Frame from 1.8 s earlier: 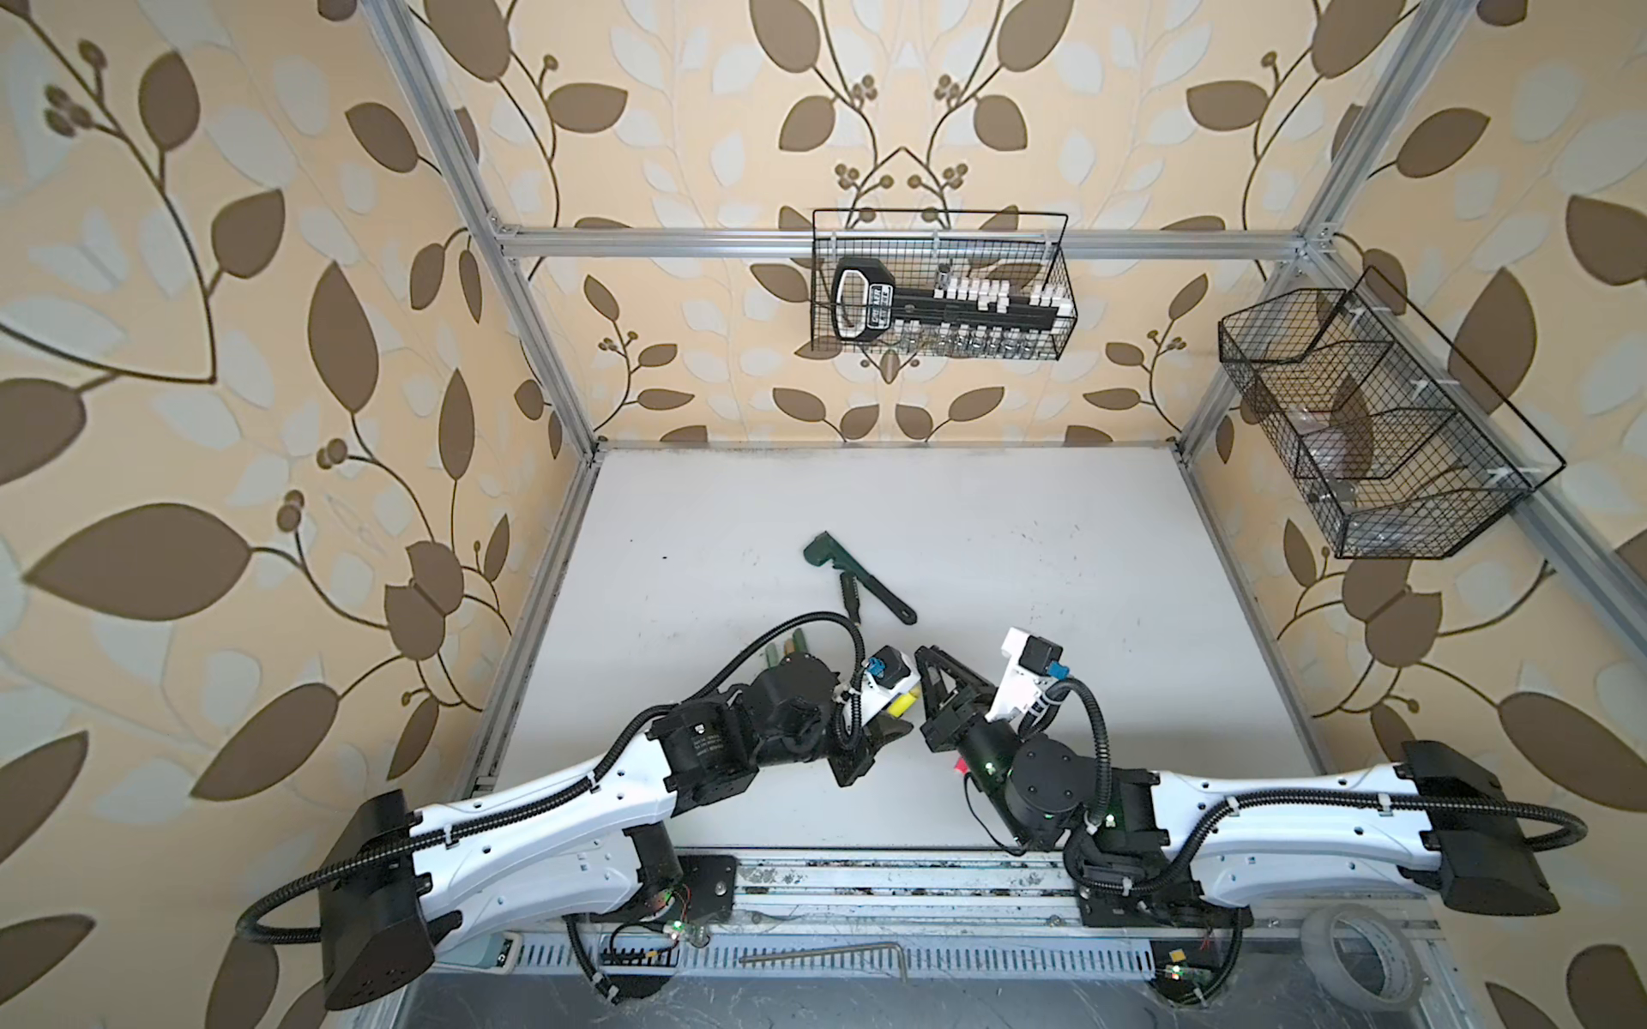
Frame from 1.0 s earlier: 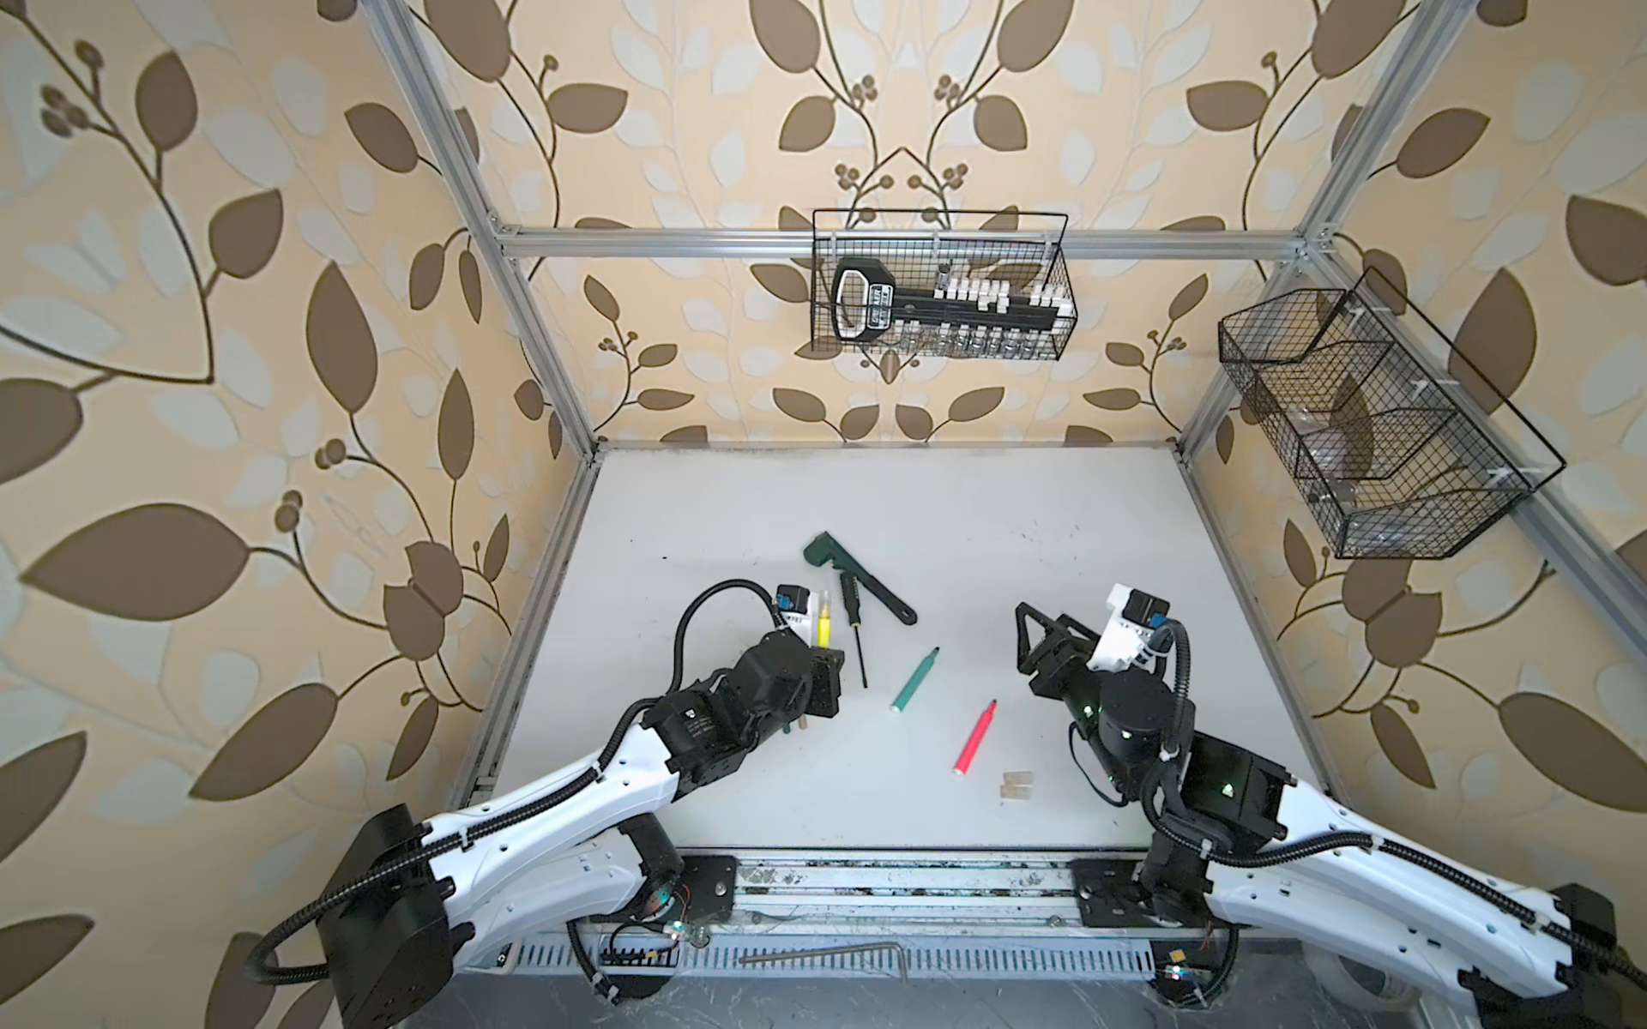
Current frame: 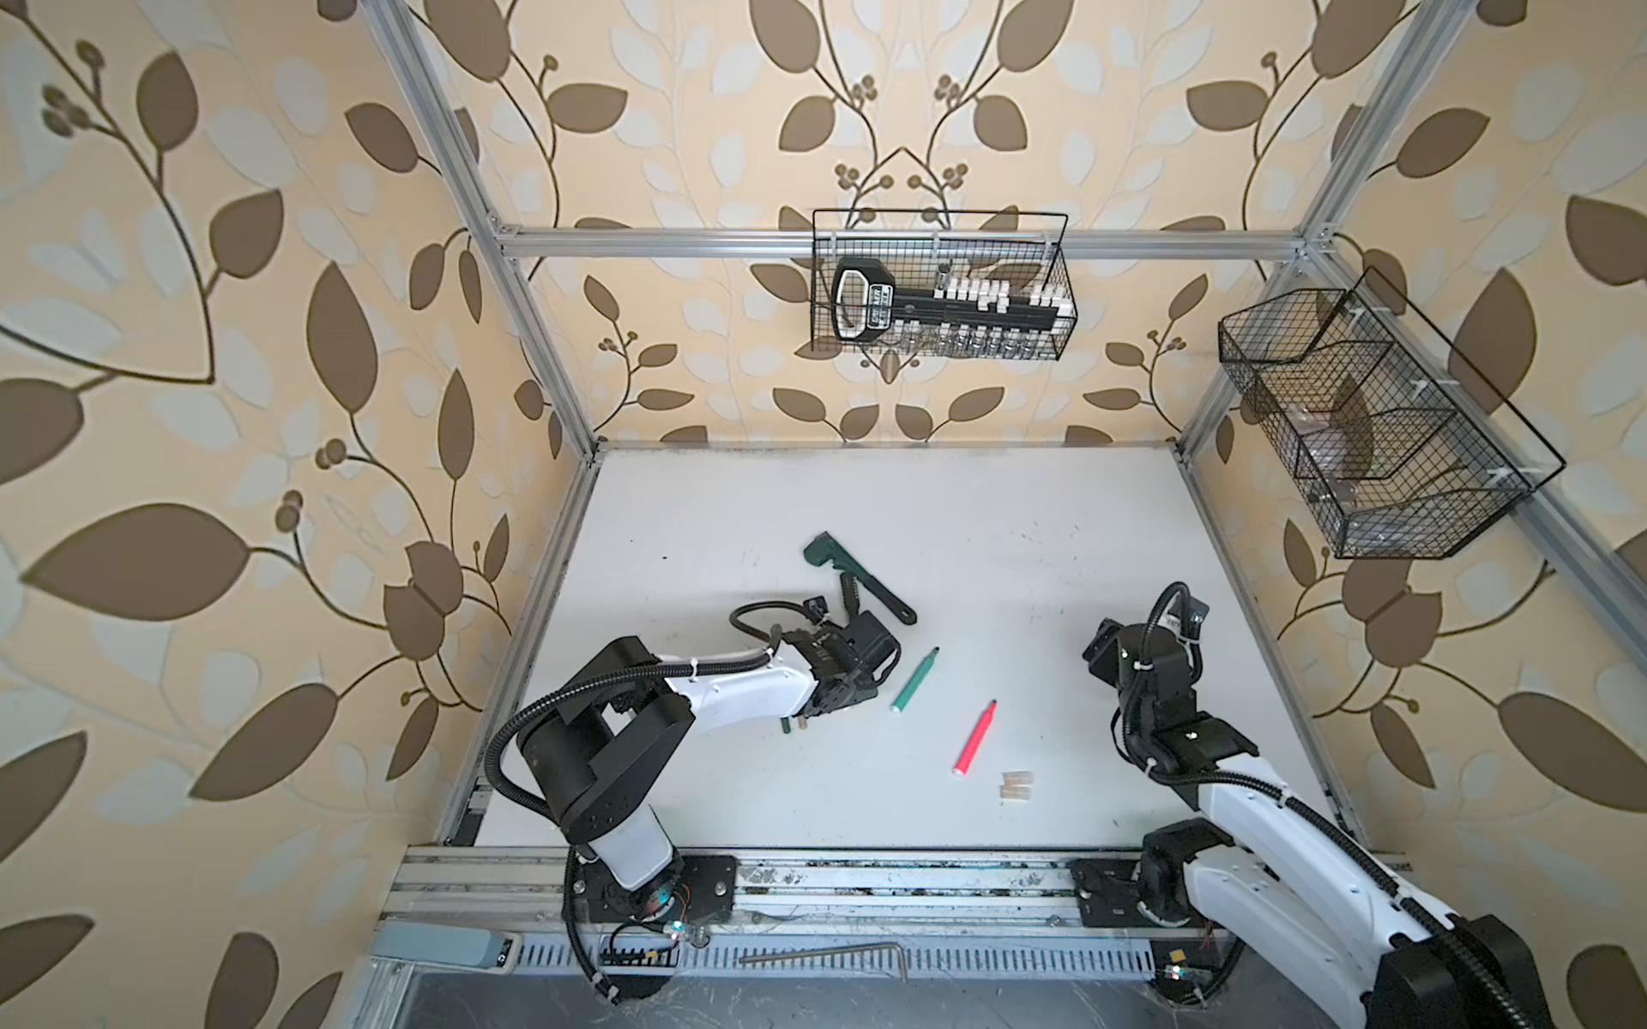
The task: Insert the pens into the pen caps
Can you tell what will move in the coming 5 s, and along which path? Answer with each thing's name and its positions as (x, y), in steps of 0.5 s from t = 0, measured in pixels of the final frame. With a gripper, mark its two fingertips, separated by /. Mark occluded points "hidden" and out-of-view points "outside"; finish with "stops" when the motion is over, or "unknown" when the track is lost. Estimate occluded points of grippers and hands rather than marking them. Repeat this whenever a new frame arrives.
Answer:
teal pen: (916, 677) (916, 677) (916, 677) hidden hidden hidden hidden hidden hidden hidden (898, 599)
robot's left gripper: (838, 684)/(846, 682) (833, 683)/(842, 681) (820, 685)/(833, 682) (819, 678)/(832, 676) (844, 662)/(859, 662) (882, 679)/(899, 686) (892, 697)/(910, 705) (900, 691)/(914, 697) (902, 694)/(909, 697) (901, 630)/(908, 632) (884, 629)/(891, 633)
robot's right gripper: (1106, 622)/(1151, 649) (1101, 622)/(1147, 647) (1100, 622)/(1146, 647) (1101, 622)/(1146, 647) (1100, 622)/(1145, 647) (1098, 622)/(1143, 647) (1097, 622)/(1143, 647) (1096, 621)/(1142, 646) (1096, 621)/(1142, 646) (1097, 620)/(1142, 645) (1039, 618)/(1063, 640)

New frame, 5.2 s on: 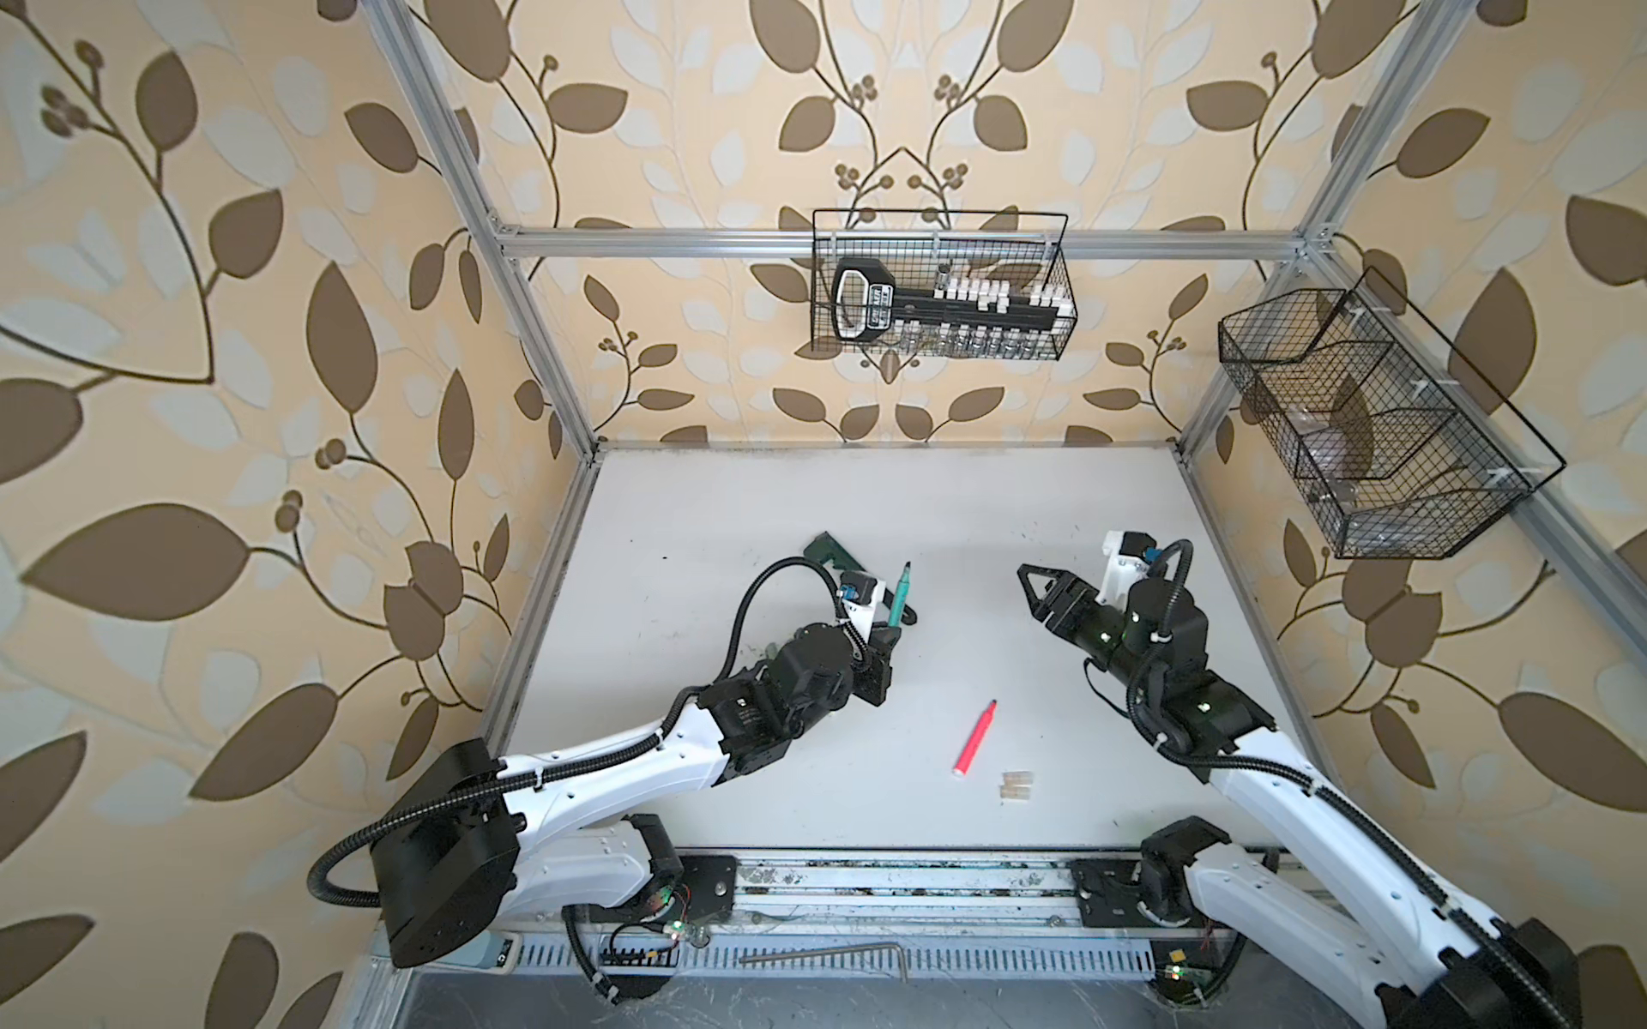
teal pen: (898, 599) (920, 616) (933, 622) (944, 632) (947, 641) (942, 641) (938, 641) (923, 635) (905, 629) stops
robot's left gripper: (890, 629)/(897, 632) (911, 645)/(917, 649) (923, 654)/(928, 658) (928, 660)/(934, 665) (932, 664)/(937, 669) (927, 654)/(947, 670) (936, 659)/(942, 663) (911, 644)/(918, 648) stops
robot's right gripper: (1022, 570)/(1048, 585) (952, 607)/(974, 608) (931, 624)/(950, 624) (929, 624)/(943, 625) (935, 617)/(939, 618) (929, 621)/(932, 622) (927, 621)/(933, 622) (962, 616)/(985, 618) (997, 715)/(1023, 716) (1005, 775)/(1034, 774) (994, 782)/(1027, 781)

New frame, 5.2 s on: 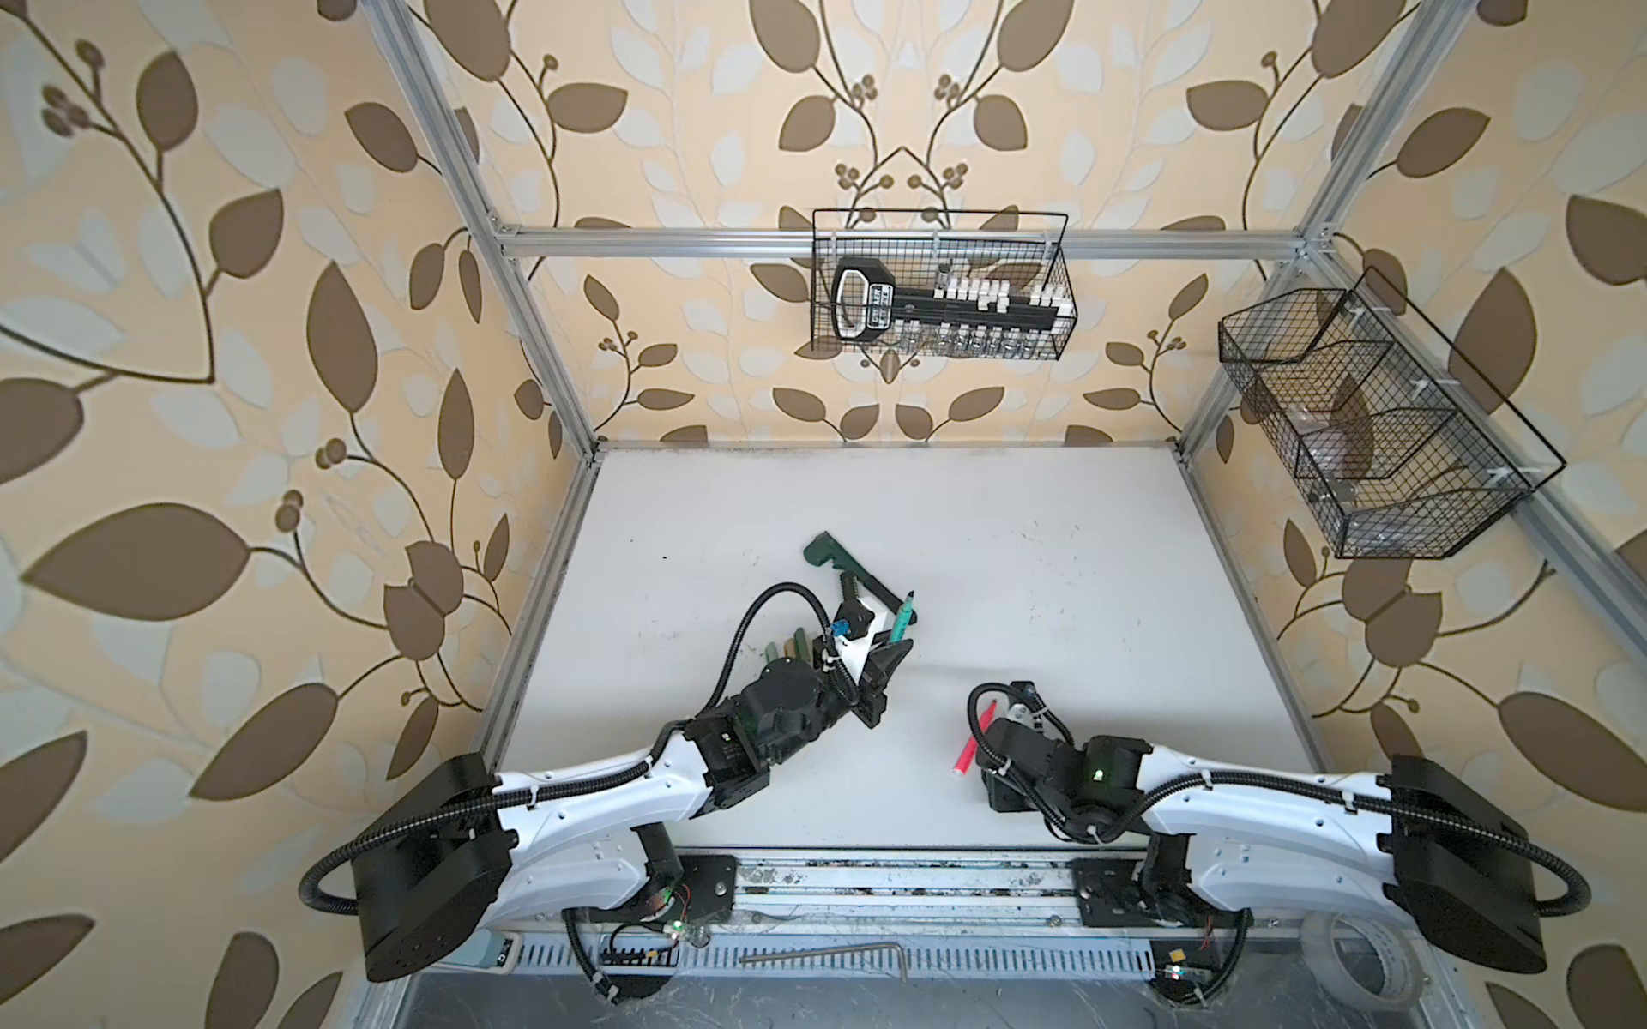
teal pen: (901, 625) (901, 626) (903, 629) (903, 632) (903, 633) (905, 633) (903, 631) (904, 628) (931, 644) (945, 652) (949, 655)
robot's left gripper: (901, 636)/(908, 641) (901, 636)/(908, 642) (904, 640)/(910, 645) (903, 643)/(910, 649) (903, 645)/(910, 651) (903, 646)/(910, 651) (904, 642)/(910, 648) (903, 641)/(910, 645) (932, 661)/(938, 667) (944, 674)/(950, 680) (947, 672)/(952, 678)
robot's right gripper: (986, 775)/(1019, 774) (986, 765)/(1016, 763) (993, 773)/(1024, 770) (984, 767)/(1006, 764) (988, 770)/(1008, 767) (990, 766)/(999, 764) (994, 760)/(1001, 759) (1009, 700)/(1015, 702) (1016, 640)/(1022, 641) (990, 616)/(995, 617) (970, 605)/(974, 606)

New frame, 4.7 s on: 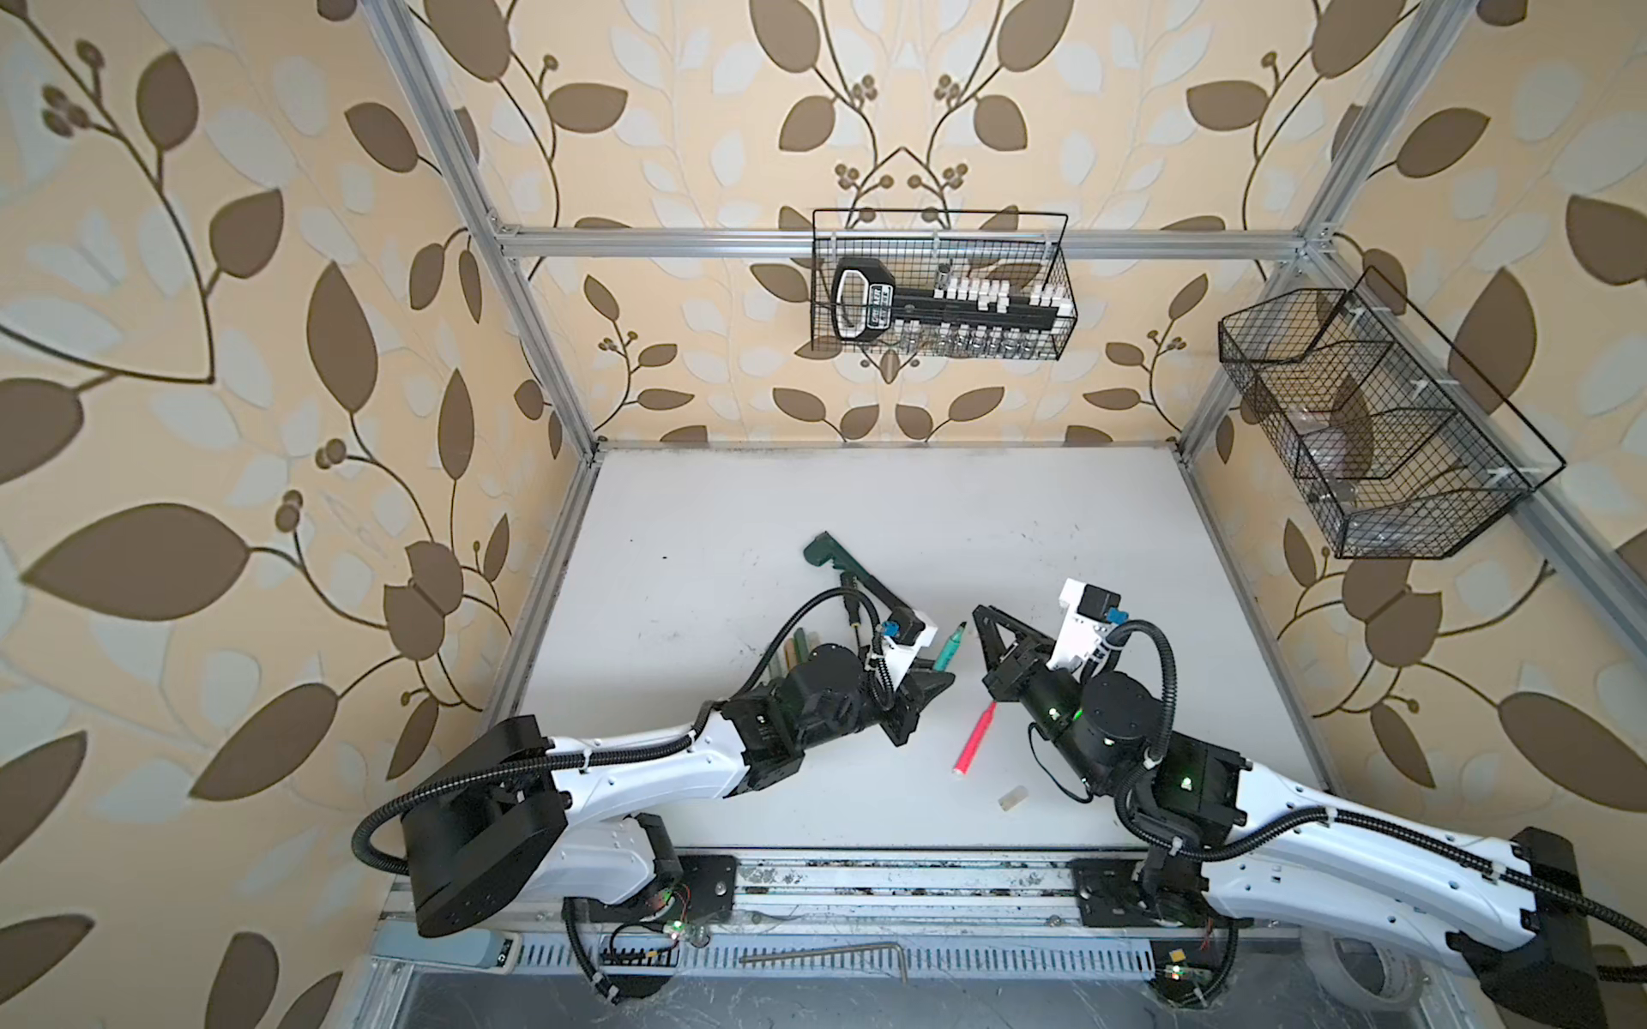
teal pen: (947, 653) (950, 656) (950, 659) (951, 669) (953, 682) (954, 686) (951, 663) (955, 672) (955, 678) (955, 684) (943, 696)
robot's left gripper: (945, 671)/(951, 677) (948, 674)/(953, 680) (947, 675)/(952, 682) (945, 689)/(951, 695) (952, 701)/(956, 708) (949, 699)/(954, 705) (951, 682)/(956, 688) (955, 688)/(959, 696) (957, 692)/(961, 699) (951, 700)/(955, 707) (935, 719)/(940, 726)
robot's right gripper: (979, 610)/(984, 611) (976, 599)/(981, 600) (969, 606)/(973, 608) (968, 631)/(972, 631) (971, 648)/(975, 648) (960, 667)/(970, 665) (968, 653)/(993, 645) (969, 612)/(996, 613) (950, 613)/(967, 613) (948, 626)/(955, 625) (932, 652)/(939, 651)

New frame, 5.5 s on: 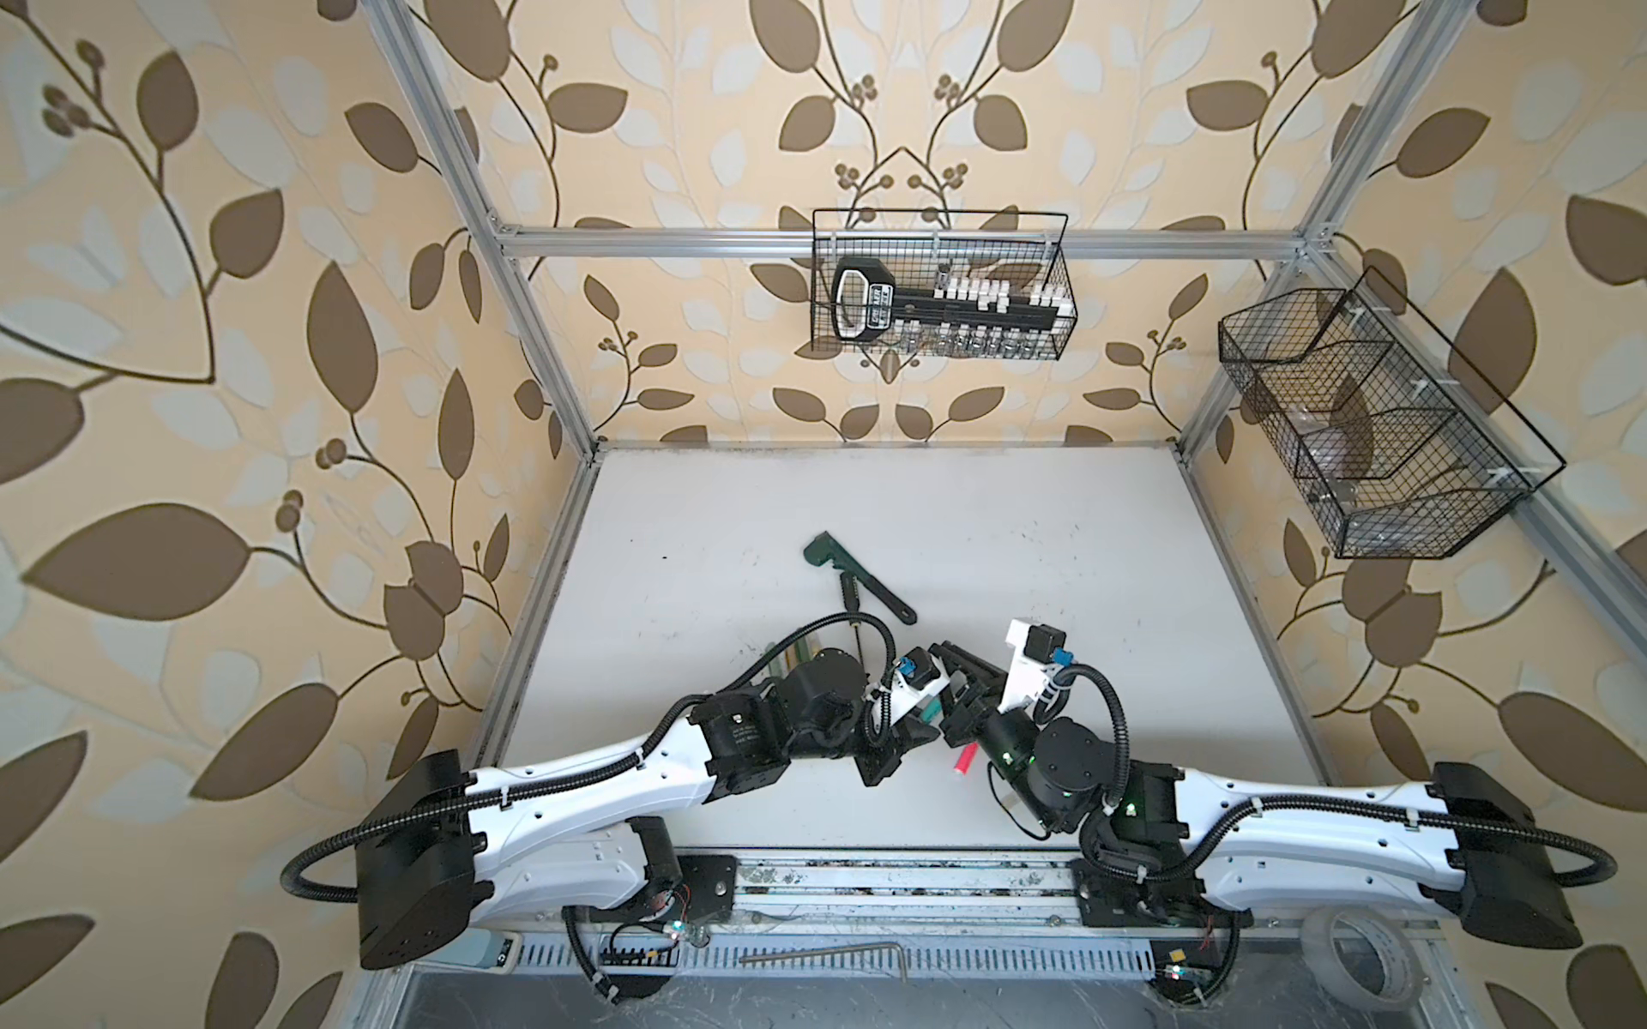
teal pen: (932, 707) (924, 709) (917, 710) (914, 707) (859, 654) (819, 632) (812, 652) hidden hidden hidden hidden
translucent pen cap: hidden hidden hidden hidden (823, 594) (818, 608) (810, 631) hidden hidden hidden hidden
robot's left gripper: (930, 715)/(934, 723) (924, 715)/(928, 723) (920, 718)/(924, 726) (909, 708)/(912, 715) (881, 650)/(886, 657) (796, 657)/(803, 656) (797, 683)/(804, 680) (845, 673)/(853, 671) stops
robot's right gripper: (928, 654)/(935, 653) (920, 655)/(927, 654) (917, 664)/(923, 662) (908, 661)/(915, 659) (900, 658)/(918, 654) (1037, 545)/(1073, 555) (1059, 572)/(1094, 586) (1038, 581)/(1072, 594) stops

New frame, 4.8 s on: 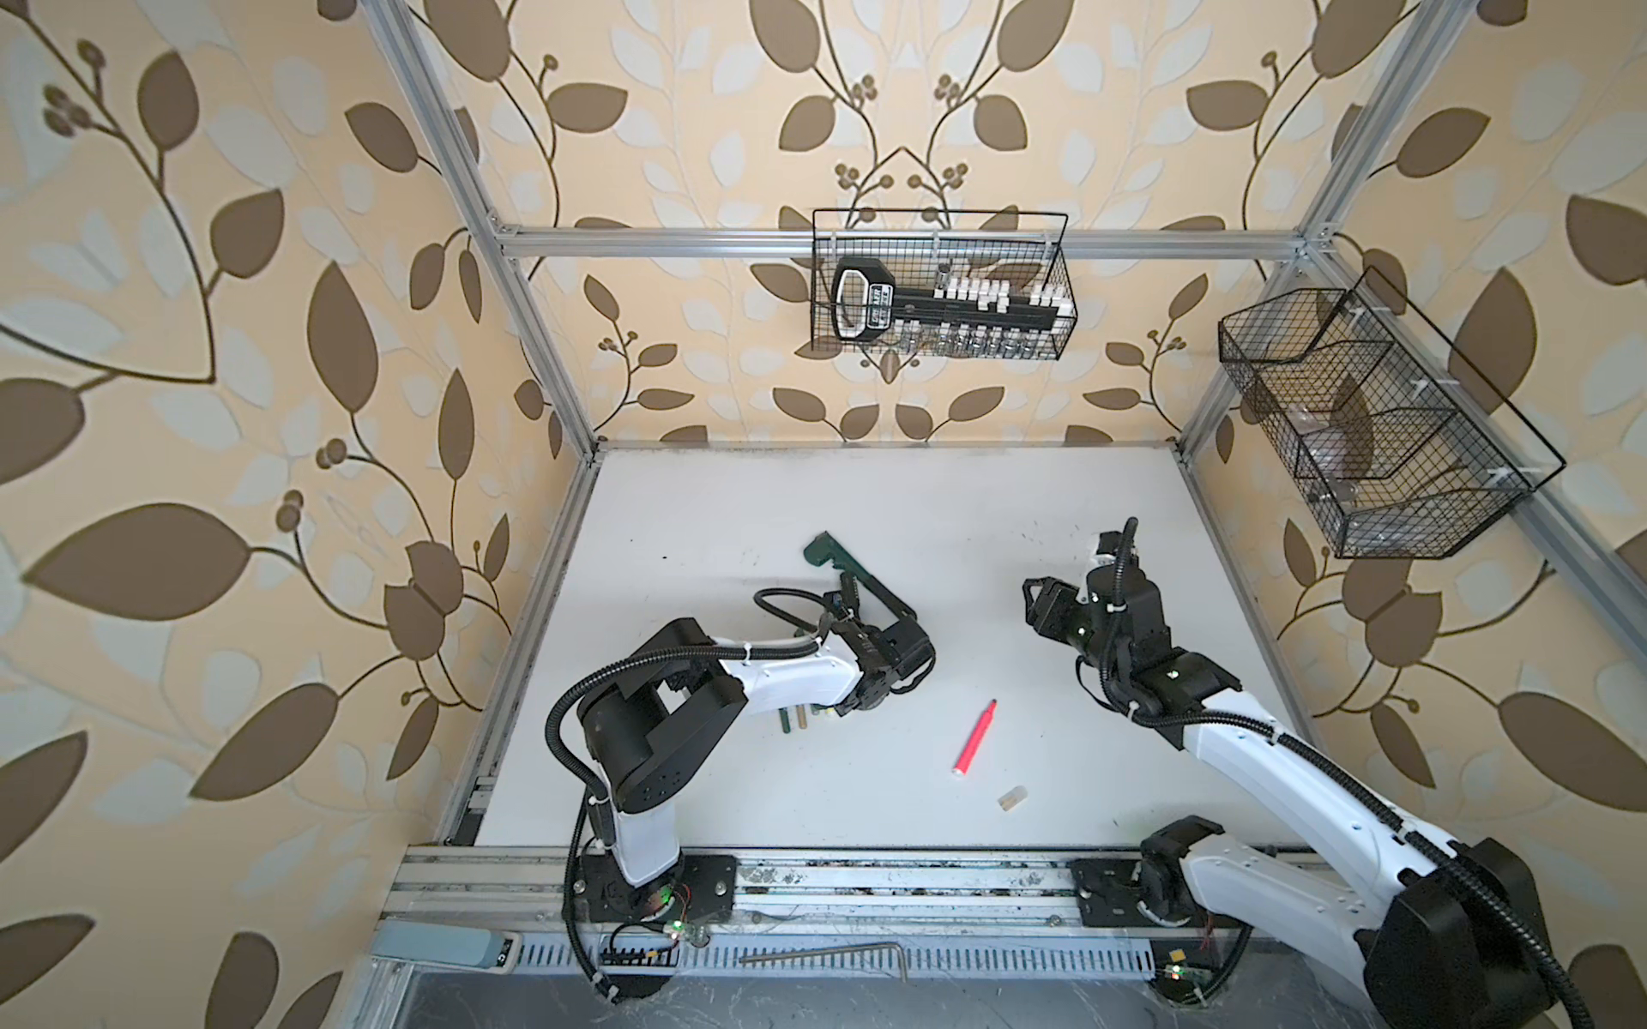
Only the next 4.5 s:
pink pen: (975, 736) (975, 736) (975, 736) hidden hidden hidden hidden hidden (898, 565) (904, 593)
robot's left gripper: (833, 675)/(843, 674) (846, 666)/(853, 665) (938, 732)/(949, 738) (949, 766)/(971, 786) (945, 752)/(967, 768) (966, 749)/(979, 758) (964, 750)/(972, 756) (950, 736)/(957, 741) (889, 598)/(897, 599) (878, 619)/(885, 622)
robot's right gripper: (1027, 583)/(1061, 596) (1026, 585)/(1060, 598) (1027, 585)/(1061, 598) (1027, 585)/(1061, 598) (1027, 586)/(1061, 599) (1027, 586)/(1061, 599) (1029, 586)/(1062, 599) (1037, 581)/(1068, 594) (1028, 578)/(1061, 592) (946, 601)/(979, 598)

